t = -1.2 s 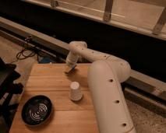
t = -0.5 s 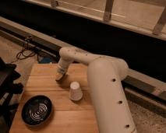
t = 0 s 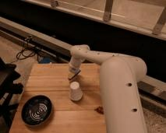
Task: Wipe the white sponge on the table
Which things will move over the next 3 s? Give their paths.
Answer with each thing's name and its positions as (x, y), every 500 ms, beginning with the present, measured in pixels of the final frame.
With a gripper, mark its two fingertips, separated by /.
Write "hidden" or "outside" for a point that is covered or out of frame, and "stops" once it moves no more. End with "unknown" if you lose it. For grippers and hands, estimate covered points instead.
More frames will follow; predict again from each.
white sponge: (74, 75) (75, 72) (73, 70) (58, 73) (60, 74) (67, 73) (71, 73)
robot's right gripper: (70, 77)/(70, 76) (77, 73)/(77, 72) (70, 72)/(70, 71) (55, 75)/(55, 74) (50, 79)/(50, 78) (62, 78)/(62, 77) (68, 74)/(68, 73)

